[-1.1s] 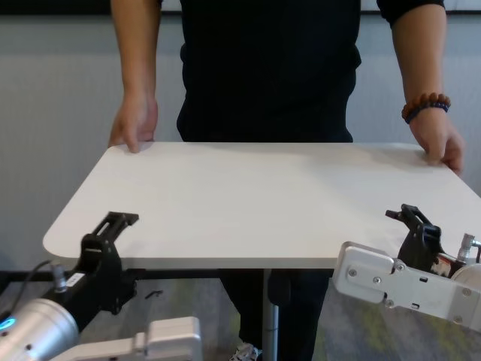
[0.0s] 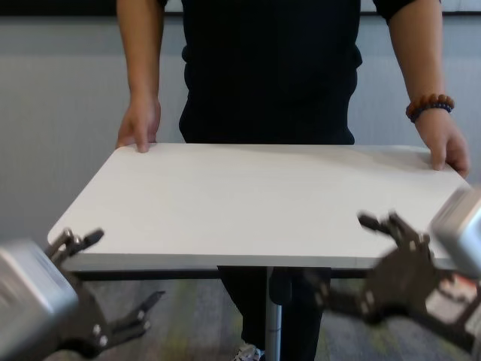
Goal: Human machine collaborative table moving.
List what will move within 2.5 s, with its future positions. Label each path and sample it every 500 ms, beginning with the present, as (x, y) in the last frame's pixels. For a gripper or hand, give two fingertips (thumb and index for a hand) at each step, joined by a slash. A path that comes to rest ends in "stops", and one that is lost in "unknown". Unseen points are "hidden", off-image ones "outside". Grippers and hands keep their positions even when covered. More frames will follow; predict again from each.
left gripper: (102, 232)/(163, 293) (84, 224)/(151, 276) (90, 176)/(164, 240) (103, 162)/(177, 234) (111, 180)/(181, 248) (110, 178)/(180, 246)
right gripper: (359, 218)/(307, 276) (333, 181)/(276, 233) (319, 158)/(259, 213) (311, 145)/(252, 205) (314, 150)/(255, 210) (313, 150)/(254, 210)
hand on the left: (143, 151)/(117, 150) (160, 142)/(142, 147) (182, 126)/(176, 132) (183, 109)/(180, 125) (185, 120)/(181, 135) (182, 123)/(180, 138)
hand on the right: (437, 168)/(461, 178) (431, 162)/(451, 171) (420, 158)/(440, 162) (411, 154)/(431, 156) (404, 152)/(424, 154) (403, 150)/(424, 153)

